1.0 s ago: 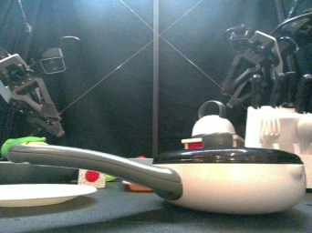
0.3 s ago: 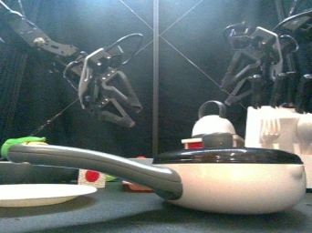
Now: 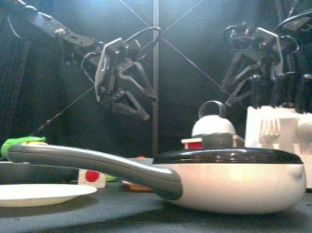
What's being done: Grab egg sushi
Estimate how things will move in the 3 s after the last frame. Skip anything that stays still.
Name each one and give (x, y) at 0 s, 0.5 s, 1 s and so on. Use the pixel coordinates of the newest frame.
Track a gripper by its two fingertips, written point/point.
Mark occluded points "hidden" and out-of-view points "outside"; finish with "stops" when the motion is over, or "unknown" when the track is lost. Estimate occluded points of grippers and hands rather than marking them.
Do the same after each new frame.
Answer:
left gripper: (155, 101)/(147, 118) (148, 117)/(142, 129) (146, 137)/(136, 141) (153, 153)/(136, 156) (158, 164)/(139, 167) (156, 174)/(138, 176) (154, 180)/(137, 181)
right gripper: (222, 90)/(228, 105) (222, 90)/(228, 105) (224, 92)/(230, 107) (226, 95)/(232, 109) (235, 99)/(240, 113) (238, 99)/(243, 113) (239, 99)/(243, 113)

